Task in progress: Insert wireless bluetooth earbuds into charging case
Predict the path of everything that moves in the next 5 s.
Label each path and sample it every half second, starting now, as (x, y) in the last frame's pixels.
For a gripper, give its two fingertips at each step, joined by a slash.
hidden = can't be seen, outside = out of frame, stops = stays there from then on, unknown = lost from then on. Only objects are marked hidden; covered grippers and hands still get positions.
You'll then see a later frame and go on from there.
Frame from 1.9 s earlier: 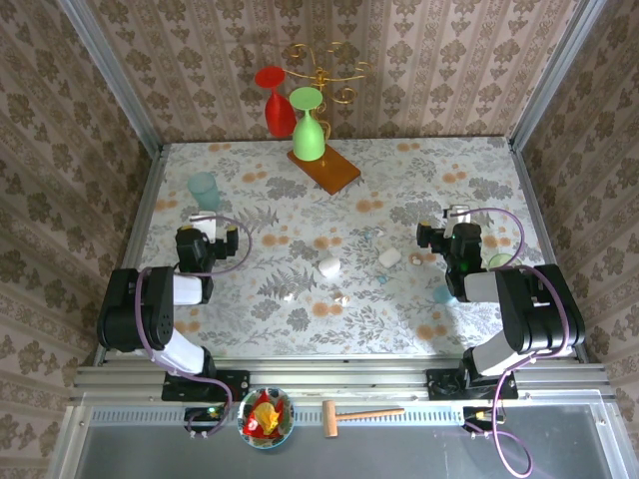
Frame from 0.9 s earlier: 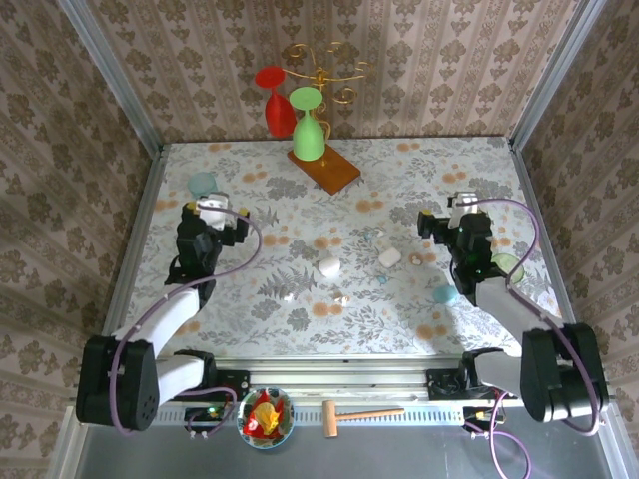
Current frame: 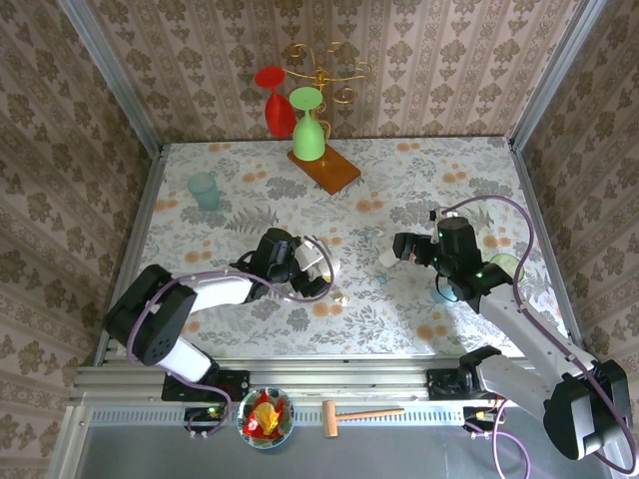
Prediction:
white earbud charging case: (329, 266) (329, 266) (329, 265) (335, 256) (340, 247) (340, 240) (340, 233) (339, 228) (337, 224) stops
left gripper: (329, 280)/(309, 247) (330, 275)/(314, 251) (332, 270)/(320, 255) (339, 263)/(328, 248) (344, 257)/(331, 238) (344, 254)/(329, 227) (344, 252)/(327, 216) (344, 247)/(326, 211) (343, 240)/(327, 210) (341, 234)/(329, 210) (342, 234)/(329, 208)
right gripper: (397, 245)/(424, 237) (397, 248)/(424, 239) (396, 250)/(423, 240) (371, 250)/(378, 238) (351, 247)/(344, 235) (350, 242)/(344, 230) (350, 238)/(344, 225) (348, 234)/(343, 221) (346, 231)/(342, 218) stops

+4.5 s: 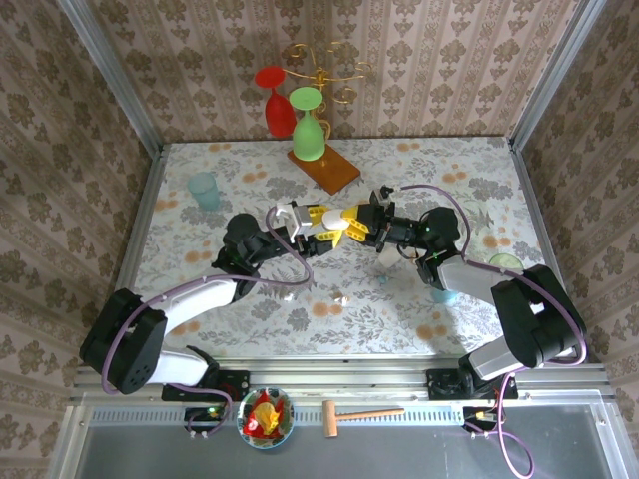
white earbud charging case: (335, 220) (336, 219) (336, 218) (336, 218) (336, 218) (336, 221) (333, 224) (332, 227) (332, 228) (328, 216) (321, 206)
left gripper: (341, 234)/(329, 210) (342, 234)/(329, 208) (342, 233)/(329, 208) (342, 230)/(330, 209) (342, 230)/(330, 210) (341, 233)/(329, 214) (337, 238)/(326, 217) (336, 241)/(324, 220) (338, 243)/(324, 221) (335, 232)/(320, 212) (329, 222)/(312, 205)
right gripper: (344, 229)/(340, 215) (345, 228)/(341, 213) (345, 228)/(341, 213) (345, 228)/(341, 212) (345, 228)/(341, 212) (347, 225)/(361, 207) (338, 230)/(363, 211) (332, 230)/(359, 211) (333, 220)/(361, 203) (348, 218)/(371, 202) (387, 219)/(407, 209)

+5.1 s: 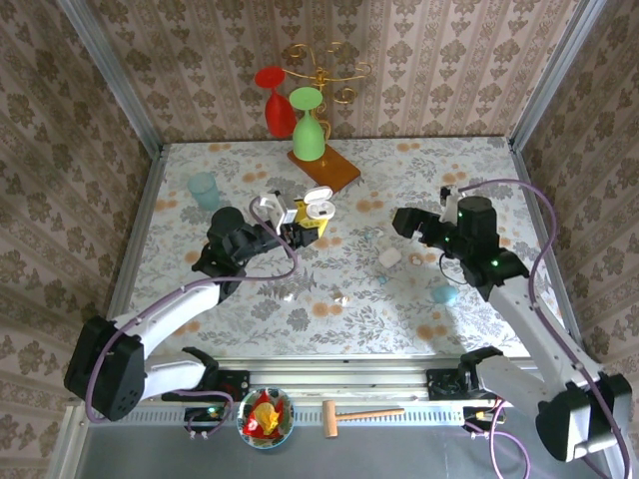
white earbud charging case: (319, 205) (316, 212) (317, 216) (318, 217) (319, 217) (316, 216) stops
white earbud: (343, 300) (343, 300) (343, 300) (343, 300) (343, 300) (343, 300) (343, 300) (343, 300) hidden hidden (359, 304)
right gripper: (395, 219)/(415, 211) (391, 231)/(410, 222) (399, 250)/(413, 240) (384, 236)/(397, 224) (375, 233)/(388, 221) (363, 259)/(373, 244) (347, 292)/(355, 276) (341, 303)/(348, 289) (343, 298)/(347, 287) (346, 297)/(347, 288) (350, 302)/(347, 293)

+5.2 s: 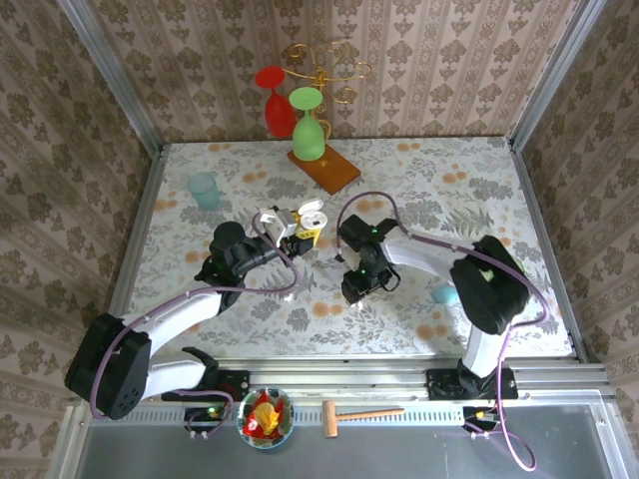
right gripper: (351, 303)/(347, 294) (353, 305)/(348, 295) (355, 306)/(348, 296) (357, 307)/(349, 297) (359, 306)/(350, 296) (358, 301)/(349, 292) (356, 297)/(348, 289) (355, 299)/(348, 293) (351, 295)/(347, 290) (341, 264)/(338, 259) (332, 232)/(329, 227)

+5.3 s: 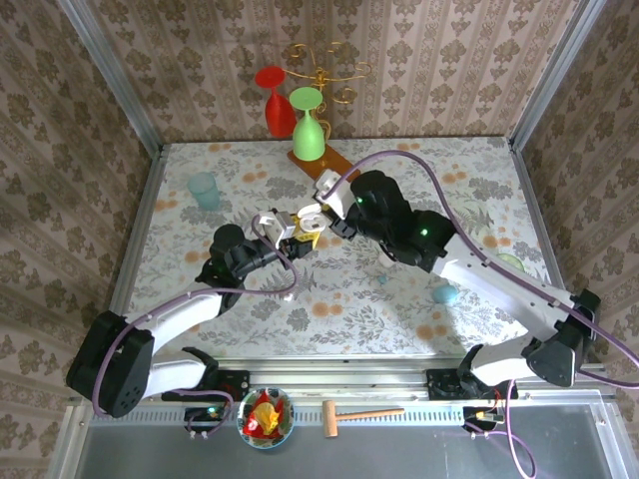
white earbud: hidden hidden hidden hidden hidden (314, 211) (308, 217) (306, 219) (305, 220) hidden (334, 225)
right gripper: (326, 214)/(323, 209) (319, 216)/(317, 210) (312, 218)/(311, 212) (309, 219)/(309, 213) (311, 217)/(310, 211) (316, 213)/(317, 207) (309, 219)/(311, 213) (307, 220)/(309, 214) (306, 222)/(307, 216) (306, 224)/(307, 218) (324, 224)/(325, 219)

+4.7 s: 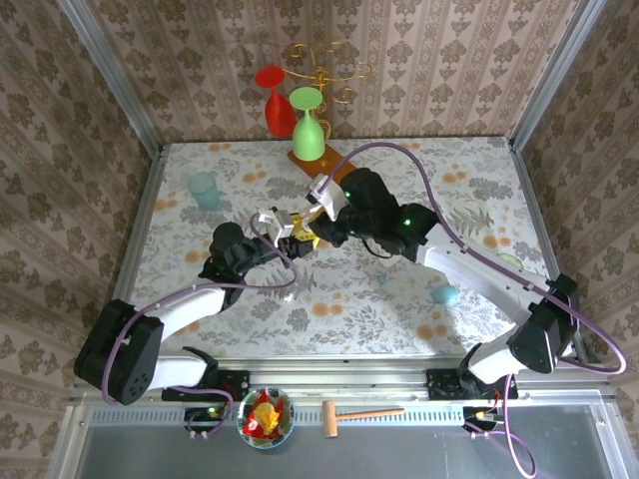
white earbud charging case: (313, 218) (304, 212) (297, 213) stops
white earbud: hidden (334, 225) hidden hidden hidden (361, 273) stops
left gripper: (319, 235)/(305, 215) (312, 226)/(295, 210) stops
right gripper: (308, 224)/(309, 218) (335, 225)/(336, 220) (364, 280)/(360, 274) (359, 275)/(357, 265) (396, 272)/(394, 260) (417, 269)/(415, 257) (416, 266)/(412, 255) (413, 261)/(408, 249) (410, 258)/(400, 246) (410, 259)/(401, 248) (411, 262)/(405, 252)

